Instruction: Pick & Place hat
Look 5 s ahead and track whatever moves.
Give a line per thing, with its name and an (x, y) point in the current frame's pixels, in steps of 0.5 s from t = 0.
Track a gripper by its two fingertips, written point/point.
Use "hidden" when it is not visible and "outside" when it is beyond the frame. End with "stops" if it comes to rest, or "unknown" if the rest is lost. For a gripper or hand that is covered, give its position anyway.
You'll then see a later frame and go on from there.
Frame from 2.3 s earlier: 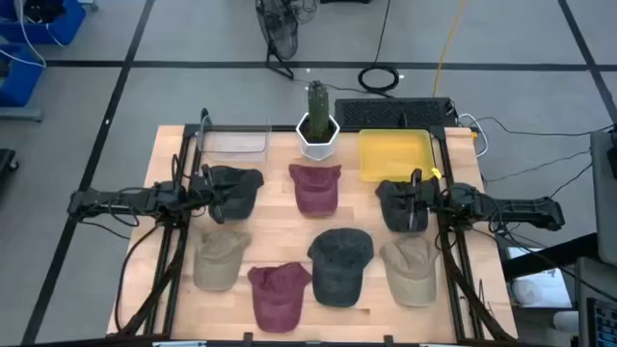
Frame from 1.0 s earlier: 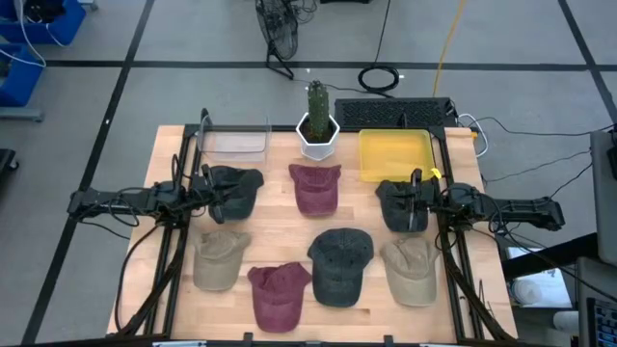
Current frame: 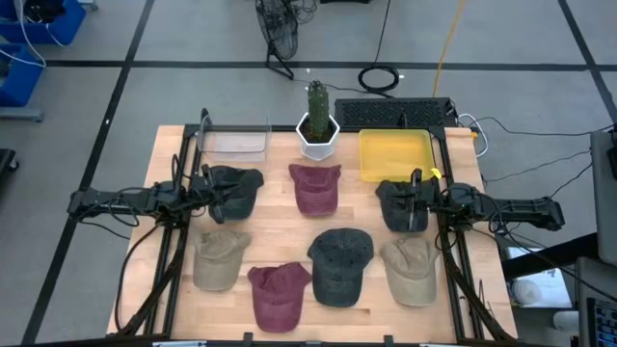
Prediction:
robot's left gripper: (242, 184)/(242, 187) (242, 184)/(242, 187) (242, 184)/(242, 187) (242, 184)/(242, 187) (242, 184)/(242, 187) (241, 182)/(241, 185) (236, 181)/(236, 184) (252, 178)/(252, 181) (272, 182)/(272, 184) (272, 176)/(272, 179) (271, 175)/(271, 178)
robot's right gripper: (384, 199)/(384, 199) (384, 199)/(384, 199) (384, 199)/(384, 199) (384, 199)/(384, 199) (384, 199)/(384, 199) (385, 196)/(385, 196) (386, 191)/(386, 191) (381, 190)/(382, 185) (376, 193)/(377, 188) stops

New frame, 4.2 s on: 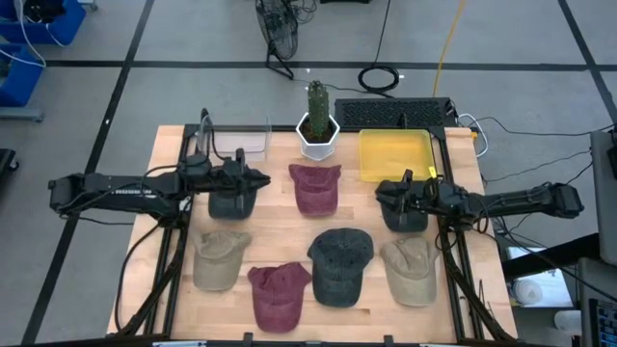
dark gray baseball cap: (403, 205) (403, 205) (403, 205) (403, 205) (403, 205) (403, 205) (403, 206) (403, 206) (403, 206) (407, 198) (399, 178)
robot's right gripper: (376, 197)/(377, 191) (376, 196)/(377, 190) (383, 196)/(384, 190) (389, 204)/(392, 196) (392, 202)/(395, 193) (406, 204)/(409, 194) (405, 207)/(407, 198) (403, 209)/(405, 200) (404, 205)/(404, 205) (410, 199)/(410, 199) (400, 171)/(400, 170)

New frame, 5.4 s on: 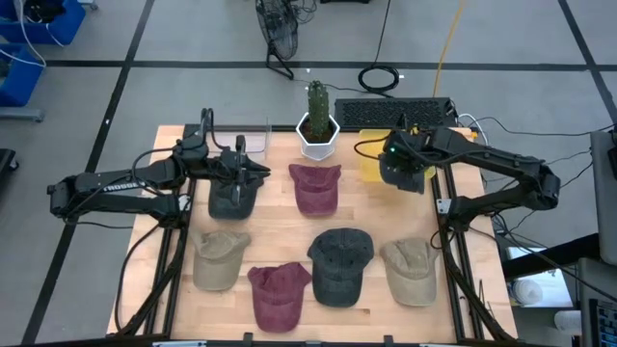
dark gray baseball cap: (402, 165) (396, 159) (395, 154) (396, 153) (395, 154) (394, 155) (394, 155) (394, 156) (396, 149) stops
robot's right gripper: (405, 161)/(405, 161) (397, 156)/(397, 156) (396, 152)/(396, 152) (396, 148)/(396, 148) (397, 149)/(398, 147) (395, 148)/(397, 143) (386, 187)/(387, 183) (389, 188)/(390, 185) (388, 176)/(389, 174) (387, 174)/(388, 171) (376, 184)/(378, 181)

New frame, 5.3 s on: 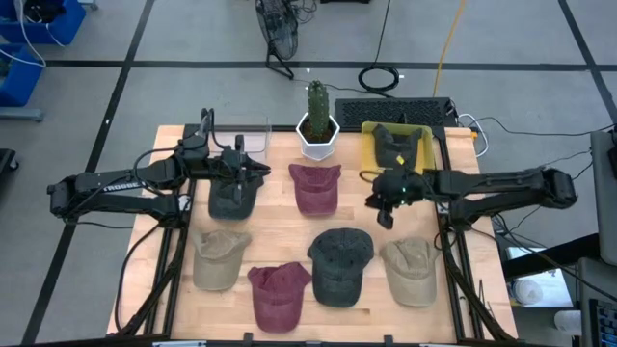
dark gray baseball cap: (339, 266) (339, 266) (339, 266) (339, 266) (339, 266) (341, 264) (354, 245) (376, 197) (398, 146) (403, 131) (400, 143)
robot's right gripper: (364, 205)/(364, 202) (348, 245)/(348, 236) (340, 271)/(340, 262) (338, 276)/(338, 267) (337, 280)/(337, 271) (340, 275)/(340, 273) (351, 265)/(351, 264) (380, 208)/(380, 207) (396, 158)/(396, 158) (401, 144)/(401, 144) (396, 159)/(396, 159)

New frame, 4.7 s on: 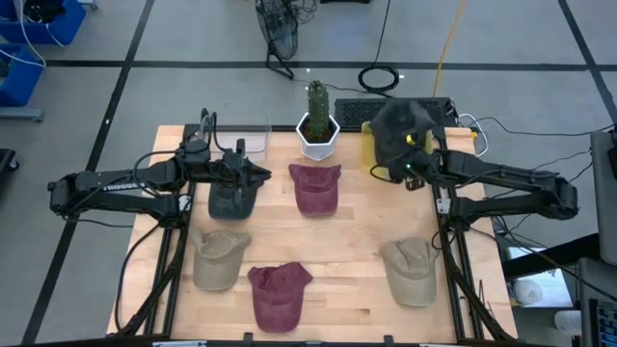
dark gray baseball cap: (401, 134) (399, 148) (397, 152) (397, 153) (399, 147) (399, 148) (398, 148) (398, 145) (398, 145) (396, 145) (392, 145)
robot's right gripper: (399, 152)/(399, 152) (397, 158)/(397, 158) (394, 165)/(393, 165) (398, 158)/(398, 158) (401, 144)/(401, 144) (397, 152)/(397, 152) (395, 148)/(395, 146) (389, 151)/(392, 144) (402, 141)/(405, 139) (409, 149)/(409, 149) (408, 150)/(409, 150)

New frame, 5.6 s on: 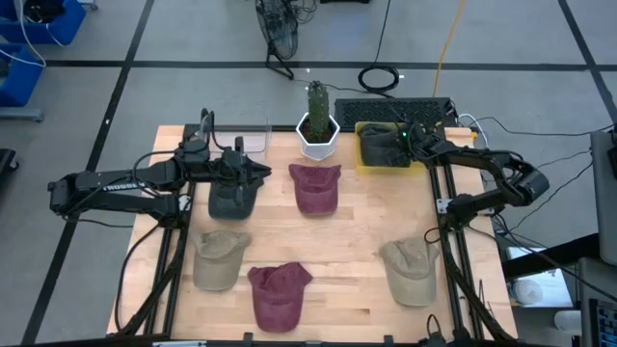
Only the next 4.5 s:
robot's left gripper: (273, 170)/(273, 173) (273, 170)/(273, 173) (273, 171)/(273, 174) (272, 176)/(272, 179) (272, 173)/(273, 176) (274, 183)/(274, 187) (284, 178)/(285, 188) (303, 176)/(306, 189) (318, 179)/(320, 191) (317, 182)/(318, 194)
robot's right gripper: (402, 146)/(402, 146) (408, 140)/(408, 140) (380, 154)/(381, 154) (361, 179)/(361, 179) (361, 184)/(361, 184) (356, 178)/(356, 178) (352, 185)/(352, 185) (349, 193)/(349, 193) (349, 200)/(349, 200) (350, 201)/(350, 201)

